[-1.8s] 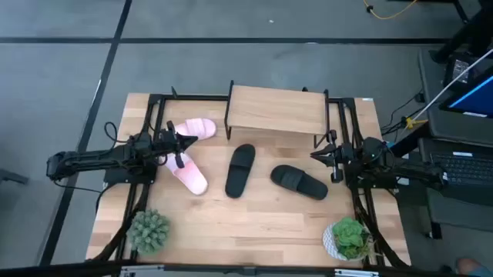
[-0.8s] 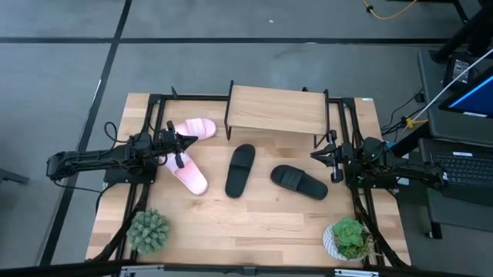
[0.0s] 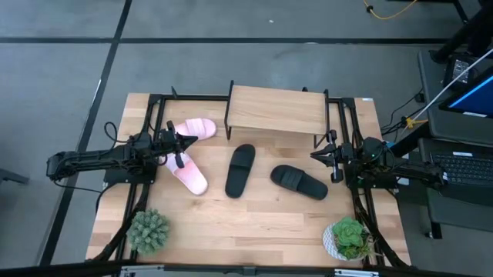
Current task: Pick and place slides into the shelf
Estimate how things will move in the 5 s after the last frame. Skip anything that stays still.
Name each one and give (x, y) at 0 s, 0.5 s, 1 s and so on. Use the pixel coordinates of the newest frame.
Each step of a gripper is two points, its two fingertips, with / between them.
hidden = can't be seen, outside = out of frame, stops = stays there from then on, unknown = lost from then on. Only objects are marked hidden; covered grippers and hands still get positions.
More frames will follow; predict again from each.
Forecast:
robot's right gripper: (311, 156)/(311, 154) (311, 156)/(311, 154) (311, 156)/(311, 154) (311, 156)/(311, 154) (311, 156)/(311, 154) (311, 156)/(311, 155) (312, 149)/(312, 149) (309, 149)/(309, 149) (310, 163)/(310, 163) (312, 182)/(312, 182) (307, 181)/(307, 180)

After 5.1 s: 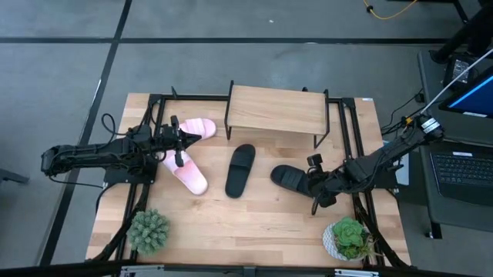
black slide sandal: (299, 182) (299, 182) (299, 182) (299, 182) (297, 182) (294, 172) (296, 139) (300, 124) (304, 116) (309, 107) (310, 106)
robot's right gripper: (306, 181)/(305, 180) (301, 180)/(299, 175) (301, 183)/(297, 177) (297, 182)/(294, 177) (295, 178)/(295, 177) (292, 167)/(292, 166) (302, 129)/(302, 128) (311, 108)/(312, 108) (316, 101)/(316, 100) stops

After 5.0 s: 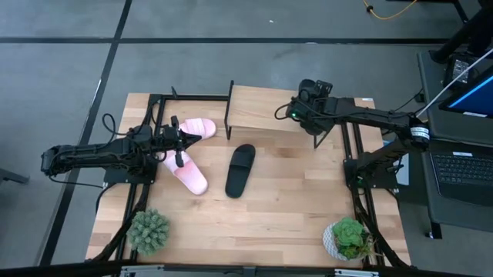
robot's right gripper: (314, 98)/(314, 98) (315, 99)/(315, 98) (314, 100)/(314, 99) (314, 100)/(315, 100) (314, 101)/(314, 100) (312, 105)/(314, 99) (312, 107)/(314, 98) (311, 102)/(314, 93) (313, 101)/(315, 92) (309, 105)/(311, 96) (308, 107)/(309, 98)

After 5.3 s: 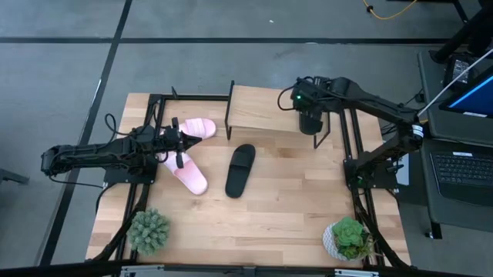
robot's right gripper: (309, 111)/(311, 102) (309, 126)/(310, 123) (305, 137)/(305, 136) (309, 137)/(309, 136) (307, 137)/(309, 132) (308, 137)/(310, 128) (308, 135)/(310, 128) (309, 136)/(310, 128) (309, 135)/(310, 131) (310, 133)/(310, 133) (315, 131)/(315, 131)

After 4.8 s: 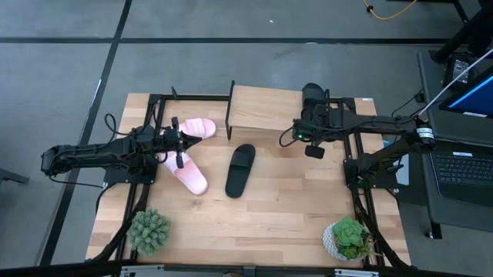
robot's left gripper: (202, 140)/(202, 140) (202, 140)/(202, 140) (202, 140)/(202, 140) (202, 140)/(202, 140) (202, 140)/(202, 140) (202, 140)/(202, 140) (202, 140)/(202, 140) (202, 140)/(202, 140) (202, 140)/(202, 140) (202, 152)/(202, 152) (203, 161)/(203, 161)
robot's right gripper: (313, 131)/(313, 131) (316, 133)/(316, 132) (316, 137)/(317, 134) (316, 139)/(317, 132) (316, 139)/(317, 132) (315, 142)/(317, 135) (315, 142)/(317, 135) (306, 138)/(308, 130) (281, 157)/(281, 149) (272, 166)/(272, 158) (267, 164)/(267, 156)

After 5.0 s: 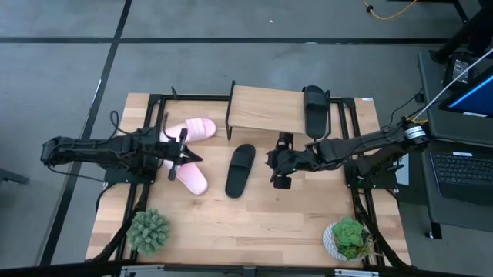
black slide sandal: (240, 171) (240, 171) (240, 171) (240, 171) (240, 170) (241, 169) (245, 165) (249, 161) (255, 151) (263, 140) (270, 127)
robot's left gripper: (203, 161)/(203, 161) (213, 174)/(213, 174) (226, 169)/(226, 169) (233, 161)/(232, 166) (237, 162)/(237, 166) (237, 161)/(237, 164) (240, 156)/(240, 156) (247, 153)/(247, 153) (253, 142)/(253, 142) (259, 127)/(259, 127) (261, 112)/(261, 112)
robot's right gripper: (267, 164)/(267, 156) (264, 161)/(265, 153) (264, 160)/(265, 152) (266, 161)/(266, 152) (266, 161)/(267, 152) (266, 160)/(267, 152) (266, 160)/(267, 152) (266, 163)/(266, 155) (267, 179)/(267, 171) (272, 179)/(273, 171) (285, 172)/(286, 164)

